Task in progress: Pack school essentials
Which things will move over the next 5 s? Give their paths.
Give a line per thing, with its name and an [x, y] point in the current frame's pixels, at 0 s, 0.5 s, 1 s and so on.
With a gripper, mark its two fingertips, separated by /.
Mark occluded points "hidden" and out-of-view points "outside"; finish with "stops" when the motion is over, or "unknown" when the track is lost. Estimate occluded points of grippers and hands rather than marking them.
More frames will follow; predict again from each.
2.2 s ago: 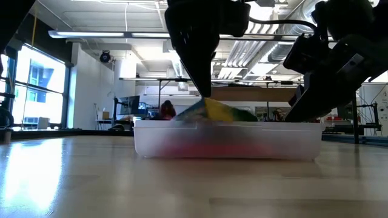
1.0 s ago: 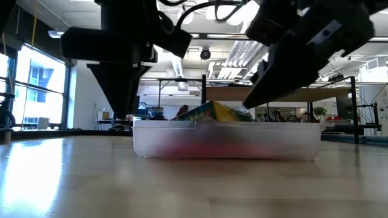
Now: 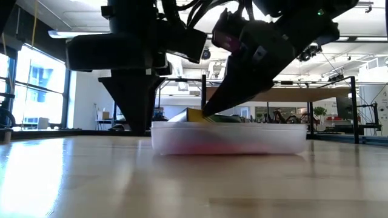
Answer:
robot's left gripper: [154, 129]/[151, 134] [144, 98]/[140, 103] [139, 87]/[140, 89] [151, 92]/[156, 91] [144, 100]/[149, 99] [141, 107]/[146, 106] [141, 109]/[145, 109] [141, 109]/[145, 109] [141, 109]/[145, 109] [141, 109]/[145, 109] [138, 111]/[139, 110]
robot's right gripper: [204, 113]/[204, 113] [217, 85]/[217, 86] [236, 40]/[236, 40] [254, 50]/[256, 53] [255, 82]/[261, 87] [245, 105]/[254, 109] [246, 105]/[255, 109] [241, 114]/[252, 118] [240, 132]/[252, 133] [241, 132]/[246, 133] [244, 129]/[246, 129]

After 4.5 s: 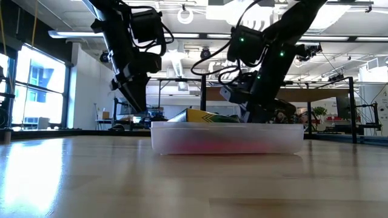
clear pencil case with pink lid: [227, 138] [227, 138] [227, 138] [230, 137] [230, 135] [225, 127] stops
yellow and green crayon box: [204, 124] [204, 124] [204, 124] [207, 124] [210, 124] [210, 124] [213, 123] [224, 123] [222, 123] [218, 123] [217, 123]
robot's left gripper: [141, 109]/[145, 109] [138, 111]/[139, 110] [136, 112]/[138, 111] [136, 111]/[137, 109] [140, 104]/[141, 99] [151, 93]/[152, 85] [158, 89]/[159, 80] [161, 87]/[162, 78] [162, 93]/[164, 85] [171, 84]/[171, 74] [166, 89]/[165, 86]
robot's right gripper: [241, 132]/[246, 133] [244, 129]/[246, 129] [244, 129]/[245, 129] [245, 128]/[245, 128] [243, 120]/[243, 120] [240, 108]/[240, 108] stops

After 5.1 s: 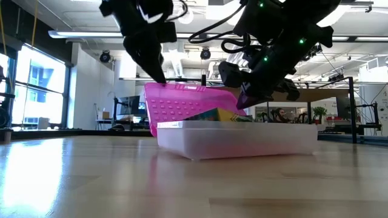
clear pencil case with pink lid: [226, 125] [223, 124] [222, 124] [221, 124] [218, 123] [212, 123] [202, 121] [195, 120] [191, 118] stops
yellow and green crayon box: [218, 124] [213, 124] [213, 124] [210, 124] [204, 124] [193, 124] [184, 124] [179, 124] [176, 124] stops
robot's left gripper: [166, 85]/[165, 84] [167, 70]/[167, 70] [165, 83]/[166, 86] [163, 84]/[164, 86] [164, 84]/[164, 85] [164, 84]/[164, 84] [164, 82]/[164, 83] [168, 80]/[168, 80] [170, 74]/[169, 74] [172, 70]/[172, 70] [173, 70]/[172, 71]
robot's right gripper: [238, 107]/[238, 107] [238, 107]/[238, 107] [237, 106]/[237, 106] [237, 106]/[237, 106] [236, 106]/[236, 106] [235, 104]/[240, 105] [234, 84]/[239, 86] [237, 66]/[242, 67] [234, 78]/[236, 79] [232, 83]/[233, 86] [227, 84]/[228, 88]

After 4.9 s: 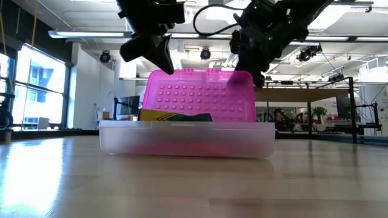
clear pencil case with pink lid: [190, 116] [189, 115] [189, 115] [183, 113] [189, 115] [191, 116] [192, 116] [192, 116] [197, 115] [204, 111] [207, 110]
yellow and green crayon box: [175, 124] [174, 124] [173, 124] [164, 123] [171, 123] [173, 127] [172, 131] [172, 131] [178, 131] [190, 133] [195, 133]
robot's left gripper: [173, 70]/[172, 71] [173, 70]/[172, 70] [173, 67]/[173, 68] [175, 65]/[175, 66] stops
robot's right gripper: [228, 87]/[229, 90] [227, 85]/[228, 89] [238, 95]/[239, 98] [232, 82]/[232, 86] [231, 81]/[232, 85] [243, 44]/[242, 49] [252, 44]/[248, 54] [273, 81]/[267, 91] [268, 119]/[265, 124] [254, 128]/[254, 131] [236, 128]/[239, 131]

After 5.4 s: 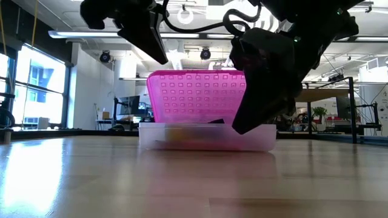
clear pencil case with pink lid: [207, 111] [207, 114] [207, 126] [207, 128] [207, 128] [207, 129] [208, 130] [214, 130] stops
robot's left gripper: [169, 63]/[169, 63] [168, 63]/[168, 63] [165, 65]/[165, 65] [175, 72]/[175, 72] [178, 99]/[177, 99] [176, 106]/[176, 106] [176, 109]/[176, 109] [175, 74]/[175, 74] [168, 11]/[168, 11] [158, 22]/[158, 22] [129, 29]/[129, 29]
robot's right gripper: [235, 128]/[238, 132] [244, 122]/[246, 127] [257, 93]/[258, 103] [224, 73]/[226, 78] [235, 98]/[238, 101] [242, 112]/[245, 114] [244, 117]/[246, 118] [240, 80]/[242, 83] [244, 14]/[243, 19] outside/[255, 4] [263, 45]/[262, 48]

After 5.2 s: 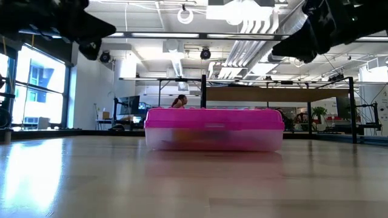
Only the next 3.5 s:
robot's left gripper: [117, 29]/[117, 29] [97, 29]/[97, 29] [95, 34]/[95, 34] [97, 42]/[97, 42] stops
robot's right gripper: [271, 50]/[270, 53] [288, 57]/[287, 60] [292, 62]/[291, 65] stops

